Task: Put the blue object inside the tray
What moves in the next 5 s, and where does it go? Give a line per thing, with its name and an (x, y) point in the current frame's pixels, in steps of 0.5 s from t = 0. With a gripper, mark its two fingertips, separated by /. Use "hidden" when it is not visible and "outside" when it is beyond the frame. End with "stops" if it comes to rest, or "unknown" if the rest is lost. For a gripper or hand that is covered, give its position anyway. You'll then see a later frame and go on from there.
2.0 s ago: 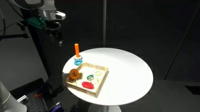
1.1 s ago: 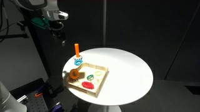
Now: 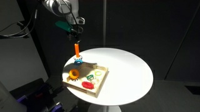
gripper: (77, 44)/(70, 40) (78, 44)/(71, 40) (79, 45)/(72, 42) (79, 50)/(71, 47) (79, 55)/(71, 53) (79, 56)/(71, 53) (79, 56)/(71, 54) (80, 57)/(71, 55) (80, 58)/(72, 57) (79, 59)/(72, 58) (78, 59)/(71, 59)

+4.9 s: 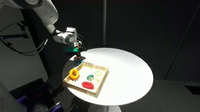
blue ring: (78, 63) (78, 63) (78, 63) (78, 63) (78, 62) (79, 59) (78, 58) (76, 64) (73, 68) (71, 71) (71, 71)
orange ring: (74, 74) (74, 74) (74, 74) (74, 74) (74, 74) (74, 74) (74, 74) (74, 74) (75, 76) (76, 78) (76, 78)
black and white striped ring: (74, 78) (74, 78) (74, 78) (74, 78) (74, 78) (74, 78) (74, 78) (74, 78) (76, 79) (78, 80) (78, 80)
gripper: (78, 59)/(71, 58) (78, 60)/(71, 60) (78, 61)/(71, 61) (77, 63)/(71, 62) (76, 62)/(74, 61) (78, 56)/(75, 56) (78, 57)/(75, 57) (75, 63)/(72, 62) (72, 67)/(67, 65) (72, 67)/(65, 63) (71, 67)/(65, 64)

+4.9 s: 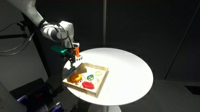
blue ring: (71, 71) (69, 72) (67, 74) (67, 74) (67, 74) (67, 74) (67, 74) (67, 74) (69, 73) (72, 70) (77, 66)
gripper: (71, 67)/(65, 63) (72, 69)/(65, 66) (72, 70)/(65, 67) (71, 69)/(63, 66) (69, 69)/(62, 67) (68, 70)/(60, 68) (68, 72)/(60, 70) (67, 74)/(61, 72) (67, 74)/(64, 73) (71, 69)/(68, 68) (75, 65)/(73, 65)

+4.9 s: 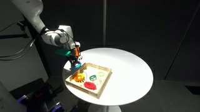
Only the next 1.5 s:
blue ring: (76, 65) (80, 69) (83, 73) (87, 77)
dark green ring: (93, 77) (95, 77) (98, 77) (101, 77)
gripper: (75, 66)/(72, 65) (79, 68)/(77, 67) (83, 71)/(81, 70) (83, 71)/(77, 68)

